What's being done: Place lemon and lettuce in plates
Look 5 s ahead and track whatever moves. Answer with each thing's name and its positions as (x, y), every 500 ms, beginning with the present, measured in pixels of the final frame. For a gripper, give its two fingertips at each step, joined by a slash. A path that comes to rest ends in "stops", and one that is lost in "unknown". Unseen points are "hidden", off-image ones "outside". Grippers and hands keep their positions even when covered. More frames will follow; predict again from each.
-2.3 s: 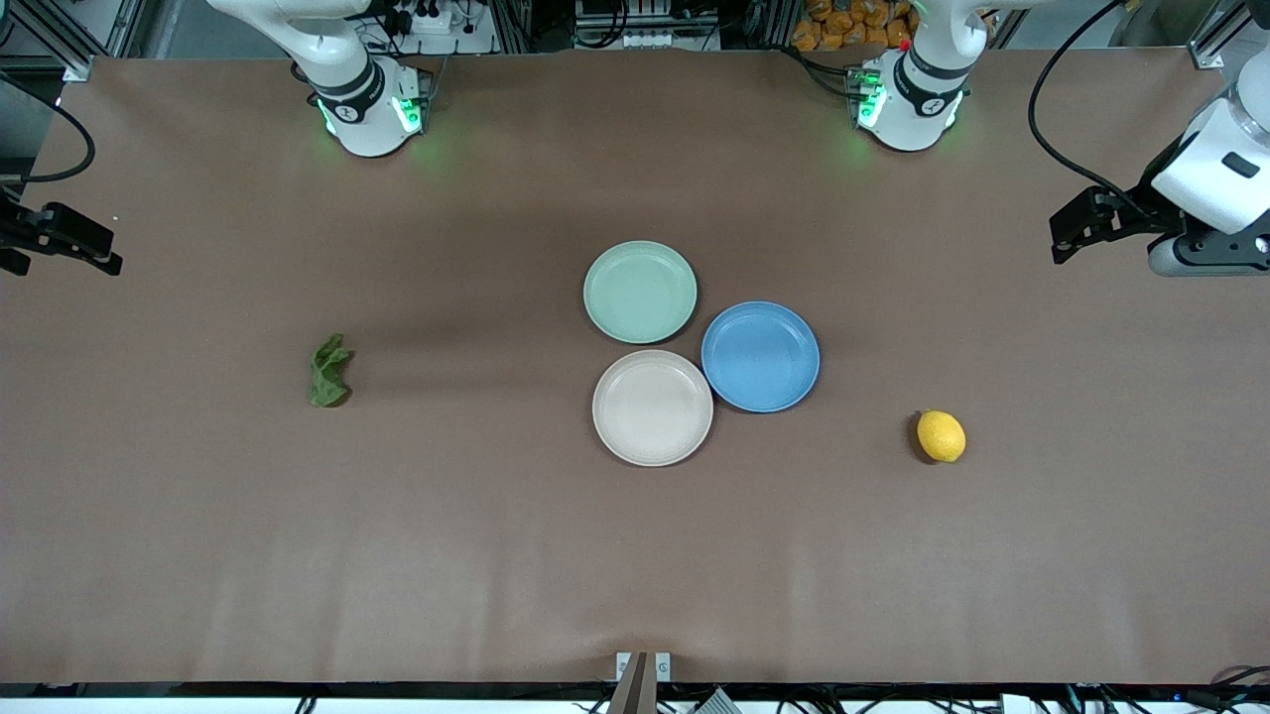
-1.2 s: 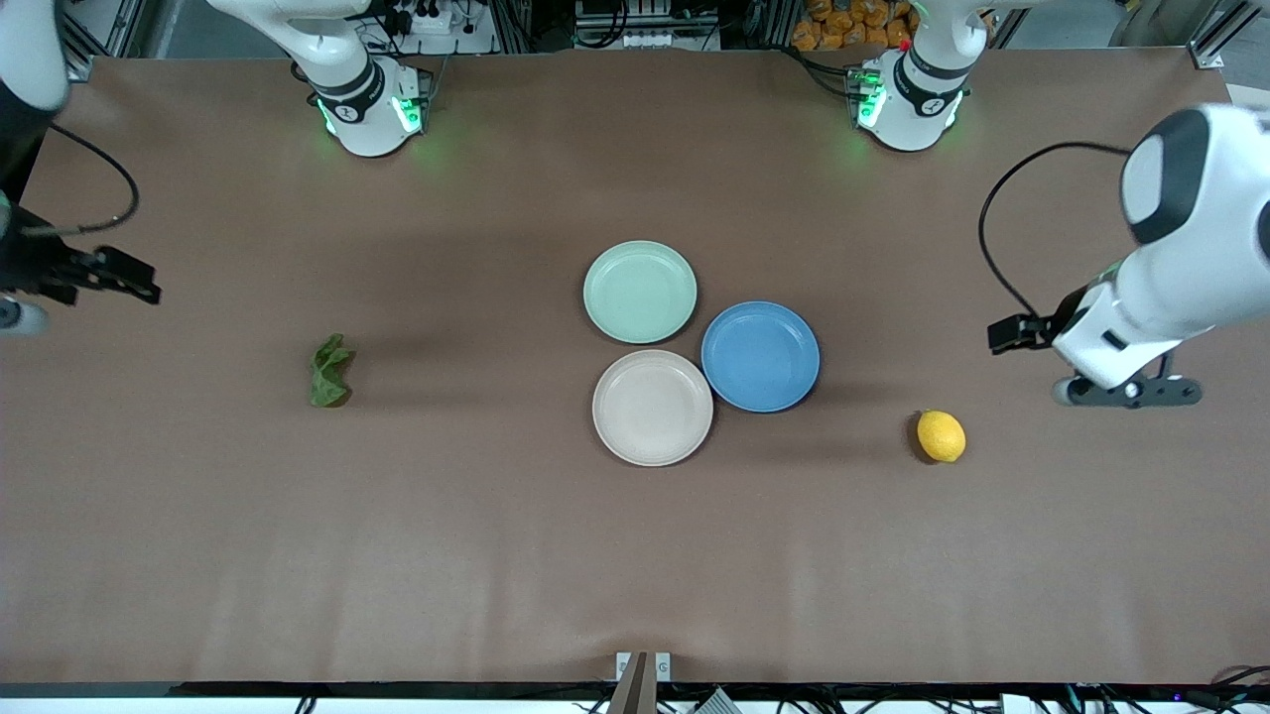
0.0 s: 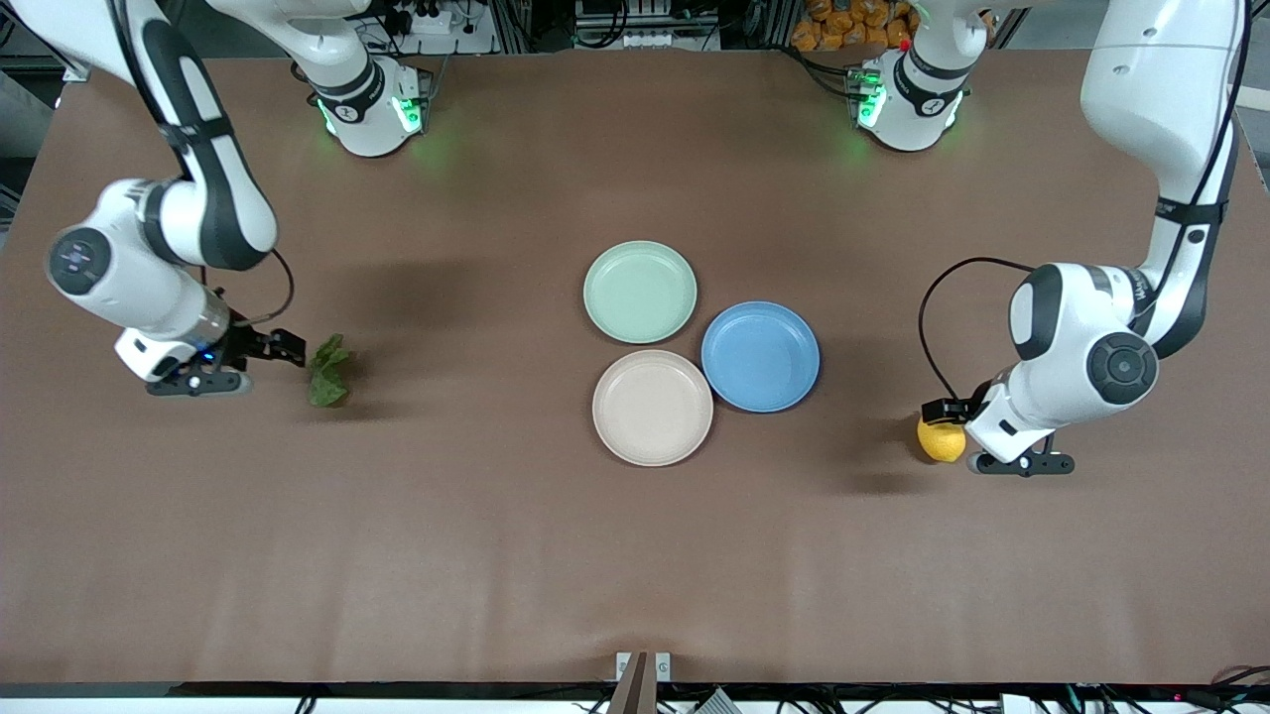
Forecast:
yellow lemon: (941, 436) (941, 438) (941, 439) (937, 441) (916, 448) (894, 454) (863, 458) (773, 438) (706, 422) (665, 415) (664, 415)
green lettuce leaf: (329, 371) (329, 372) (329, 372) (332, 373) (348, 371) (363, 370) (390, 365) (493, 335) (570, 319) (624, 306) (638, 297)
robot's left gripper: (932, 419)/(987, 419) (919, 429)/(972, 429) (914, 432)/(966, 432) (913, 434)/(962, 433) (919, 440)/(956, 440) (909, 455)/(948, 456) (841, 454)/(880, 456) (752, 431)/(790, 429) (677, 416)/(714, 412) (638, 410)/(672, 405) (643, 412)/(677, 406)
robot's right gripper: (243, 365)/(297, 361) (275, 380)/(327, 375) (296, 385)/(344, 380) (313, 388)/(336, 386) (315, 390)/(325, 389) (309, 381)/(314, 381) (386, 380)/(391, 380) (487, 345)/(491, 346) (569, 334)/(574, 336) (616, 310)/(621, 311) (625, 289)/(643, 294)

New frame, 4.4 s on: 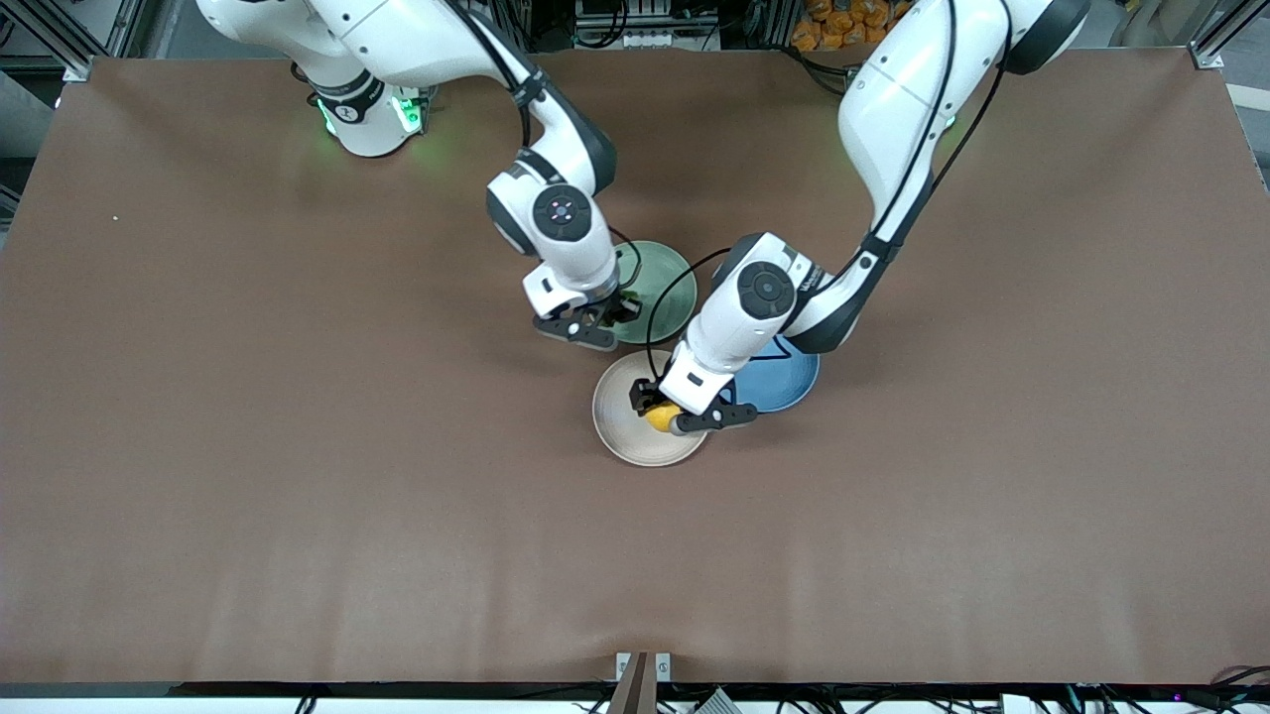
robot's left gripper: (641, 412)/(676, 406) (641, 411)/(674, 405) (642, 418)/(689, 411) (670, 426)/(724, 419) (775, 431)/(839, 425) (880, 413)/(952, 409) (967, 335)/(1049, 329) (994, 312)/(1079, 304) (1031, 300)/(1115, 294) (1050, 287)/(1135, 279) (1064, 278)/(1152, 273)
robot's right gripper: (606, 320)/(611, 322) (628, 292)/(639, 294) (597, 279)/(641, 292) (522, 277)/(574, 295) (424, 316)/(481, 333) (317, 347)/(374, 360) (189, 362)/(251, 369) (98, 344)/(170, 351) (43, 304)/(123, 311) (4, 251)/(90, 258) outside/(71, 251)

